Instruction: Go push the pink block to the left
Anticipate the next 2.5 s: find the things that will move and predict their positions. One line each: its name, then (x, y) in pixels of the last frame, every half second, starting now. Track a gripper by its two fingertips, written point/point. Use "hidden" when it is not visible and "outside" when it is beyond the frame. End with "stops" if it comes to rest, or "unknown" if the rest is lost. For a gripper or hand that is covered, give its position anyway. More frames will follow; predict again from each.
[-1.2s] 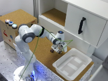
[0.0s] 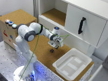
gripper: (57, 45)/(57, 45) (55, 43)/(55, 43) (53, 41)/(53, 41) (52, 39)/(52, 39) (52, 36)/(52, 36) (52, 37)/(47, 34)

